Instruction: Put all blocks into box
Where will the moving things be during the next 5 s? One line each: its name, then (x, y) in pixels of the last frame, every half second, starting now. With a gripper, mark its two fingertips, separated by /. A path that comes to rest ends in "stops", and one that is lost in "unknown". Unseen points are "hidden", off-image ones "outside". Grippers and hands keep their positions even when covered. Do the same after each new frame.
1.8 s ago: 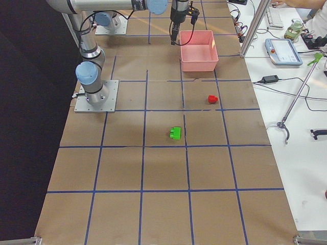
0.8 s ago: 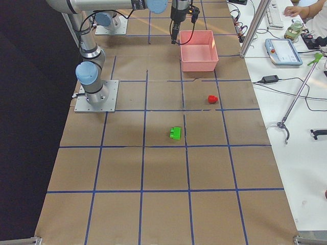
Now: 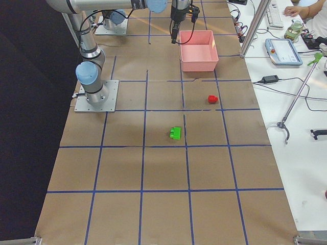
blue block: hidden hidden hidden hidden (159, 6) (165, 4) (171, 2) (183, 7) (198, 18) (196, 35) (193, 45)
robot's left gripper: outside outside outside/(166, 2) (158, 3)/(164, 7) (158, 5)/(163, 8) (159, 4)/(163, 7) (168, 0)/(171, 3) (184, 6)/(185, 10) (199, 18)/(198, 22) (197, 32)/(195, 37) (197, 27)/(194, 34)
robot's right gripper: (176, 33)/(173, 43) (176, 34)/(174, 44) (181, 44)/(181, 56) (181, 68)/(181, 81) (184, 96)/(182, 111) (184, 113)/(181, 127) (181, 121)/(179, 134) (179, 124)/(178, 137) (179, 125)/(177, 138) (177, 127)/(176, 140) (177, 130)/(175, 140)

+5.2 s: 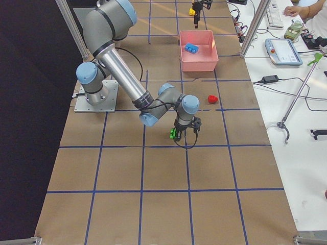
green block: (175, 134) (181, 112) (188, 90) (191, 73) (189, 66) (187, 58) (186, 54) hidden hidden hidden hidden
robot's left gripper: (198, 21)/(196, 28) (195, 5)/(196, 10) (191, 2)/(189, 7) (193, 6)/(190, 11) (193, 12)/(190, 17) (193, 12)/(191, 15) (194, 9)/(192, 13) (201, 13)/(198, 17) (204, 27)/(199, 31) (201, 35)/(195, 39) (201, 28)/(193, 34)
robot's right gripper: (177, 130)/(176, 140) (180, 123)/(178, 133) (189, 94)/(189, 104) (194, 61)/(193, 69) (191, 49)/(189, 56) (188, 53)/(187, 59) (188, 49)/(187, 57) (197, 42)/(196, 51) (206, 57)/(206, 67) (213, 78)/(214, 89) (213, 87)/(213, 99)

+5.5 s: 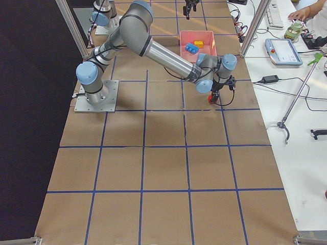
red block: (213, 99) (212, 85) (212, 71) (211, 57) (205, 54) (201, 53) (200, 56) (199, 59) stops
robot's left gripper: (194, 12)/(188, 19) outside/(179, 6) outside outside outside outside outside stops
robot's right gripper: (211, 91)/(211, 101) (211, 95)/(211, 99) (214, 81)/(214, 85) (208, 55)/(207, 59) (198, 47)/(198, 51) (199, 50)/(198, 54) (203, 42)/(201, 52) (197, 40)/(195, 50) (180, 35)/(179, 45) (176, 35)/(175, 45) (176, 35)/(175, 45)

